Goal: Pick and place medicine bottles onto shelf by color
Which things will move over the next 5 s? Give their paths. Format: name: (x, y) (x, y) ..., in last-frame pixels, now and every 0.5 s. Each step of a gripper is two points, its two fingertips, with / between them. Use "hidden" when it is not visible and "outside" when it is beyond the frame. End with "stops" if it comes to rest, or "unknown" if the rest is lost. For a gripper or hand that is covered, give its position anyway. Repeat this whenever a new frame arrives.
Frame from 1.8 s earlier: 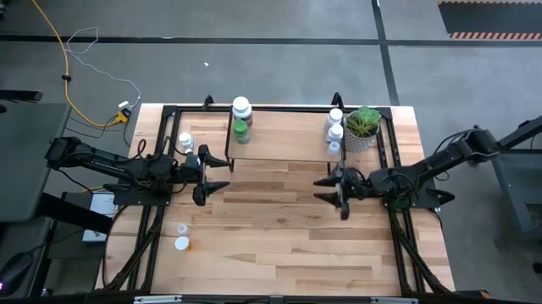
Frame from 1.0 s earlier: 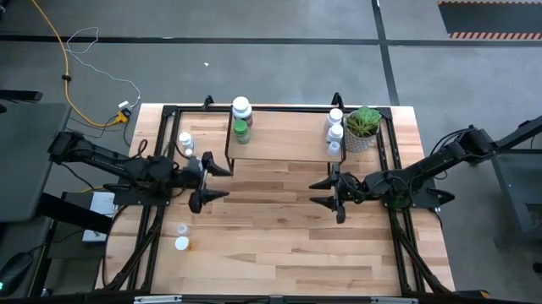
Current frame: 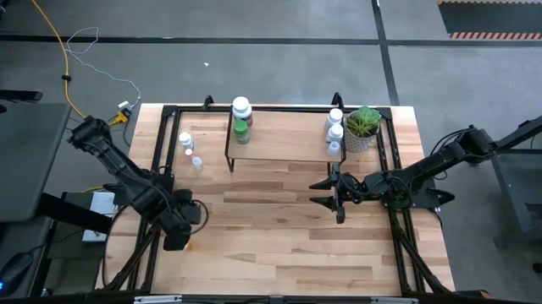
orange pill bottle with white cap: (184, 244) hidden (176, 253) stops
robot's left gripper: (193, 217)/(190, 236) (188, 218)/(186, 236) (185, 216)/(183, 235) (182, 218)/(181, 237) (180, 222)/(179, 240) (185, 220)/(184, 238) (184, 225)/(183, 236) (189, 226)/(189, 234) (219, 210)/(219, 217) (239, 158)/(242, 165) (241, 144)/(245, 151)

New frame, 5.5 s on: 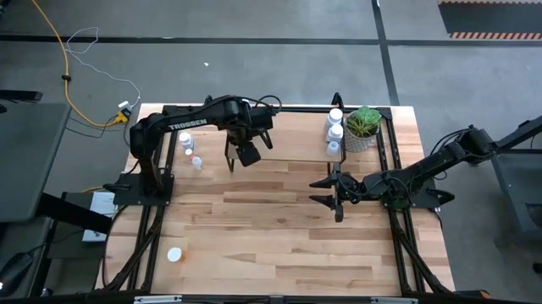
robot's left gripper: (241, 142)/(245, 150) (240, 140)/(246, 151) (241, 139)/(247, 152) (244, 134)/(251, 147) (261, 115)/(269, 130) (235, 141)/(243, 157) (208, 146)/(219, 152) (197, 150)/(209, 154) (194, 156)/(207, 160) (193, 161)/(205, 165) (194, 161)/(205, 165)

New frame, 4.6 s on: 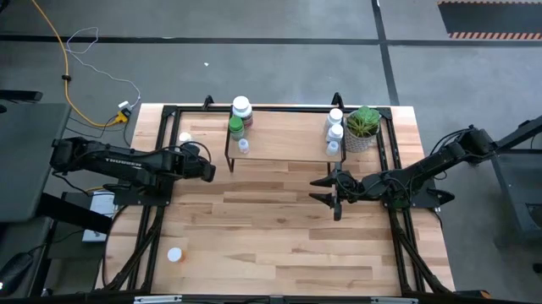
robot's left gripper: (193, 161)/(205, 165) (194, 161)/(205, 165) (197, 161)/(203, 163) (206, 163)/(211, 166) (218, 188)/(221, 193) (249, 186)/(252, 192) (261, 157)/(266, 162) (257, 143)/(262, 147) (256, 137)/(261, 142) (255, 135)/(262, 143) (252, 129)/(261, 138)

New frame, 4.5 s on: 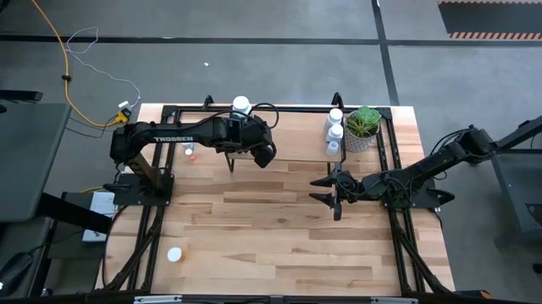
robot's left gripper: (255, 135)/(262, 143) (252, 129)/(261, 138) (247, 159)/(252, 172) (204, 236)/(199, 250) (201, 247)/(196, 261) (205, 241)/(199, 260) (204, 240)/(198, 261) (197, 238)/(196, 258) (177, 246)/(175, 266) (174, 242)/(172, 262) (178, 245)/(175, 264)

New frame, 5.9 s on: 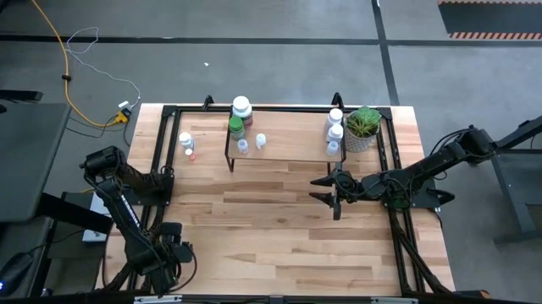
orange pill bottle with white cap: hidden hidden (255, 191) (285, 144) hidden hidden hidden (264, 127) (264, 127) hidden (264, 127)
robot's left gripper: (178, 247)/(176, 260) (193, 232)/(191, 245) (242, 189)/(241, 202) (279, 135)/(281, 148) (267, 113)/(273, 123) (260, 119)/(266, 128) (261, 122)/(266, 132) (261, 119)/(268, 132) (262, 116)/(270, 129) (278, 120)/(284, 135) (276, 146)/(281, 166)

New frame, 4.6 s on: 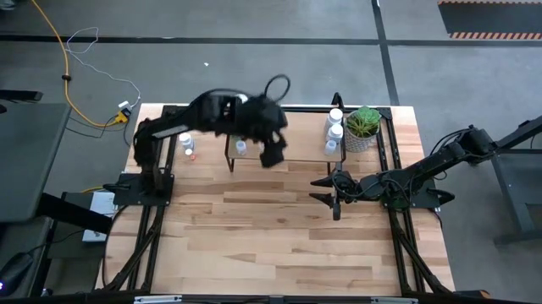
robot's left gripper: (281, 126)/(287, 143) (270, 148)/(275, 167) (215, 138)/(224, 151) (190, 145)/(203, 151) (187, 150)/(201, 154) (187, 152)/(201, 154) (185, 153)/(199, 154) (186, 154)/(200, 155) (187, 154)/(200, 155) (193, 154)/(204, 155) (200, 149)/(211, 150)

